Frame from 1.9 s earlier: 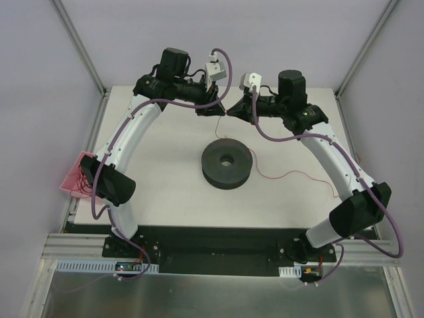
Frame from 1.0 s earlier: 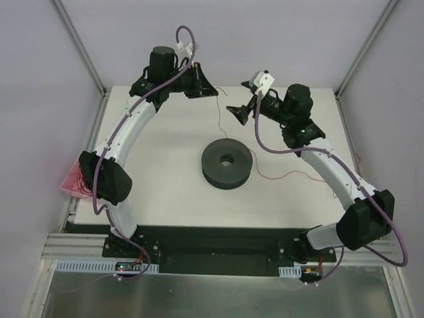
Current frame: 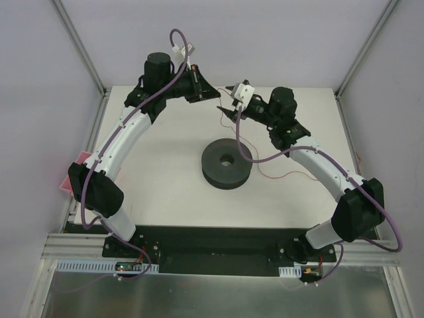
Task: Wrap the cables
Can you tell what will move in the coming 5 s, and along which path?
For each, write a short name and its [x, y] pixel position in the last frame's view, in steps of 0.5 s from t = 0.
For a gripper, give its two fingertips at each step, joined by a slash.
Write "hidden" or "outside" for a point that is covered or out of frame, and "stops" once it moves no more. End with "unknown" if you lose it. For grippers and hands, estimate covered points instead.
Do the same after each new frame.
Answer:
thin red cable: [273, 178] [274, 178] [274, 178] [280, 176] [291, 175] [293, 175] [293, 176] [291, 181] [291, 183] [288, 187] [285, 189]
robot's left gripper: [220, 93]/[221, 93] [220, 95]/[221, 94] [220, 94]/[220, 94] [192, 102]/[205, 98] [199, 147]/[208, 140] [214, 153]/[215, 153] [216, 154]/[216, 154] [217, 165]/[217, 170] [202, 127]/[211, 151] [202, 124]/[207, 143] [215, 139]/[215, 156]
robot's right gripper: [217, 106]/[225, 89] [218, 102]/[222, 94] [221, 97]/[221, 97] [243, 89]/[243, 89] [290, 101]/[290, 101] [299, 127]/[299, 127] [288, 129]/[288, 129] [268, 144]/[268, 144] [262, 147]/[262, 146] [240, 149]/[240, 149] [229, 156]/[229, 156]

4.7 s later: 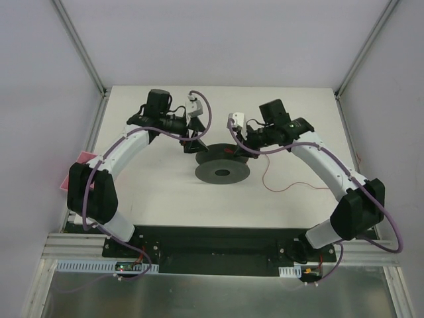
robot's left gripper: [208, 130]/[210, 148] [217, 142]/[216, 157] [222, 145]/[221, 154] [222, 146]/[222, 150] [222, 147]/[222, 151] [220, 145]/[220, 149] [216, 141]/[215, 154] [210, 139]/[213, 150] [216, 140]/[217, 147] [218, 144]/[219, 149] [218, 145]/[218, 147]
robot's right gripper: [234, 155]/[234, 155] [227, 157]/[227, 156] [223, 154]/[223, 154] [220, 153]/[220, 153] stops

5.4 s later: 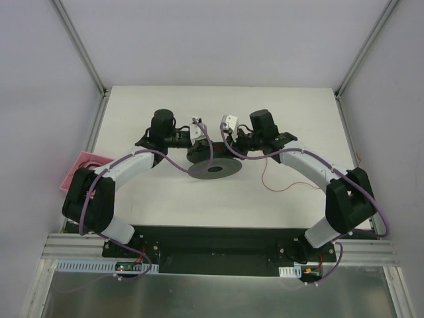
dark grey spool: [214, 160] [214, 160] [212, 159] [212, 156] [211, 150] [211, 141] [215, 118] [211, 100] [201, 87] [203, 98] [208, 127]
thin red cable: [284, 189] [284, 189] [283, 189] [281, 190] [278, 190] [274, 191] [268, 189] [263, 181] [260, 177] [255, 172] [262, 160]
robot's left gripper: [216, 144]/[216, 146] [216, 144]/[216, 145] [215, 143]/[215, 145] [214, 142]/[214, 144] [212, 128]/[212, 129] [208, 123]/[209, 124] [211, 93]/[212, 94] [207, 74]/[207, 75] [182, 59]/[183, 59] [184, 80]/[186, 79] [203, 105]/[204, 106]
robot's right gripper: [224, 153]/[224, 152] [226, 151]/[226, 151] [231, 148]/[231, 148] [243, 153]/[253, 138] [255, 151]/[268, 136] [255, 160]/[266, 149] [243, 149]/[252, 136] [237, 152]/[240, 145] [241, 149]/[241, 149] [223, 151]/[223, 151] [226, 125]/[226, 125]

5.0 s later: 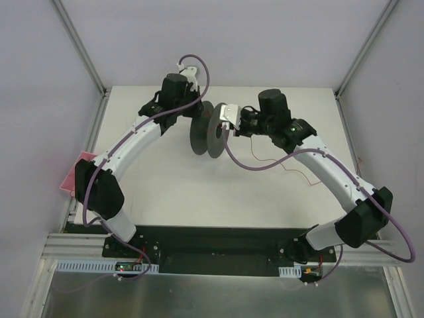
dark grey spool: [209, 129] [220, 145] [217, 138] [213, 115] [208, 84] [188, 80] [197, 111] [205, 133] [213, 137] [218, 142] [218, 138]
thin red cable: [262, 160] [273, 152] [279, 141] [273, 135] [266, 131] [242, 149] [236, 151] [235, 147] [240, 137] [241, 133] [245, 131]
robot's left gripper: [203, 108]/[205, 108] [219, 122]/[220, 123] [213, 112]/[214, 113] [204, 88]/[204, 88] [189, 62]/[190, 61] [164, 65]/[165, 64] [184, 84]/[185, 84] [200, 112]/[201, 112] [212, 114]/[213, 115] [219, 117]/[220, 118] [216, 115]/[216, 116]
robot's right gripper: [226, 123]/[226, 123] [237, 111]/[237, 111] [248, 111]/[248, 111] [261, 114]/[262, 112] [257, 130]/[257, 129] [232, 151]/[232, 151] [217, 139]/[217, 139] [224, 115]/[224, 115] [231, 102]/[231, 101] [226, 102]/[226, 102] [229, 105]/[229, 105]

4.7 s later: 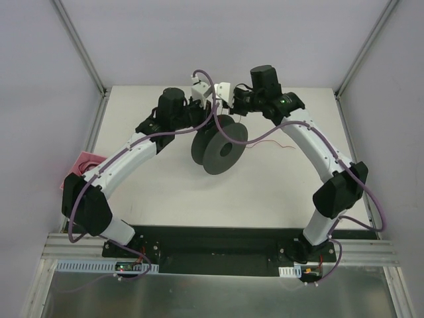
dark grey spool: [219, 144] [218, 134] [214, 116] [207, 90] [205, 79] [196, 72] [191, 74] [198, 93] [204, 118] [211, 137] [220, 147]
thin red cable: [240, 133] [250, 124] [254, 110] [246, 105] [243, 105] [231, 98] [216, 104] [213, 125] [217, 129] [224, 130] [230, 128]
robot's left gripper: [220, 121]/[221, 121] [213, 111]/[214, 112] [204, 85]/[205, 85] [181, 51]/[181, 50] [184, 55]/[184, 55] [169, 51]/[169, 50] [161, 58]/[162, 57] [173, 77]/[174, 76] [194, 99]/[195, 99] [201, 115]/[202, 115] [214, 125]/[215, 125]
robot's right gripper: [224, 104]/[224, 104] [236, 101]/[236, 101] [251, 108]/[252, 108] [254, 132]/[255, 131] [246, 120]/[257, 111] [249, 123]/[250, 123] [235, 156]/[235, 156] [219, 159]/[219, 159] [218, 127]/[218, 126] [218, 116]/[218, 116] [221, 101]/[221, 101]

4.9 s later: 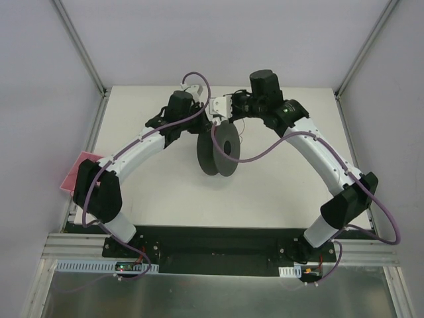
dark grey spool: [219, 148] [225, 143] [228, 139] [229, 146] [228, 142] [221, 123] [215, 105] [209, 80] [207, 71] [207, 66] [206, 67]
thin red cable: [231, 129] [228, 126] [223, 124] [224, 126] [227, 126] [232, 116] [234, 112] [228, 92] [220, 89] [224, 81] [222, 81]
robot's left gripper: [211, 126]/[212, 126] [215, 122]/[216, 122] [220, 121]/[221, 121] [223, 122]/[223, 122] [225, 119]/[226, 119] [206, 94]/[207, 94] [201, 83]/[201, 83] [188, 45]/[188, 45] [187, 39]/[188, 39] [185, 33]/[186, 33] [185, 34]/[186, 34]
robot's right gripper: [220, 103]/[220, 103] [210, 100]/[210, 100] [203, 105]/[203, 105] [212, 86]/[212, 86] [228, 91]/[228, 91] [244, 96]/[244, 96] [241, 108]/[241, 108] [245, 120]/[247, 117] [243, 131]/[255, 114] [244, 142]/[255, 125] [227, 143]/[236, 125]

